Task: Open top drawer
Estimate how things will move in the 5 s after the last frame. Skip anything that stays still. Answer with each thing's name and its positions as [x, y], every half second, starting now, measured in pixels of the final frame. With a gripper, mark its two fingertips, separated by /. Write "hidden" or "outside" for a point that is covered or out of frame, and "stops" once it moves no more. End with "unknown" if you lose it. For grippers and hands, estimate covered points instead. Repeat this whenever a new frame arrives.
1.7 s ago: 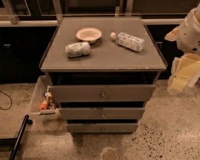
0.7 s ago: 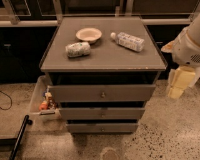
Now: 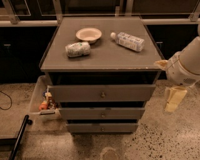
robot gripper: [154, 64]/[168, 113] [151, 69]/[163, 115] [145, 76]/[158, 117] [140, 77]/[154, 115] [137, 78]/[151, 114] [136, 79]/[149, 113] [137, 76]/[146, 110] [134, 74]/[142, 110] [131, 75]/[139, 110] [129, 77]/[136, 110] [128, 79]/[134, 108]

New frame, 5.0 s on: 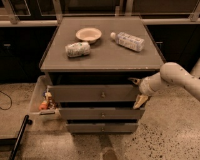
gray wooden drawer: [102, 87] [102, 88] [102, 88] [102, 89] [102, 89] [102, 90] [102, 93] [102, 97] [102, 97] [102, 97] [103, 99]
robot gripper: [128, 79]/[134, 108] [128, 82]/[131, 101] [128, 84]/[130, 99] [128, 86]/[130, 98] [130, 87]/[131, 100] [132, 87]/[133, 104] [133, 93]/[135, 107] [135, 99]/[137, 110] [135, 95]/[140, 116] [136, 95]/[141, 122] [137, 103]/[140, 120]

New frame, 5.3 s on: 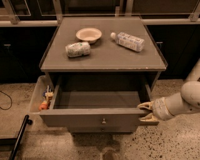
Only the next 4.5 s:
gray wooden drawer: [103, 101] [103, 103] [103, 104] [103, 107] [103, 110] stops
robot gripper: [137, 107]/[139, 119] [139, 111]/[141, 123] [139, 111]/[141, 124] [141, 117]/[143, 131] [143, 123]/[145, 138] [143, 122]/[145, 137] [143, 122]/[146, 138] [141, 117]/[152, 146] [134, 102]/[154, 148] [129, 86]/[153, 131]

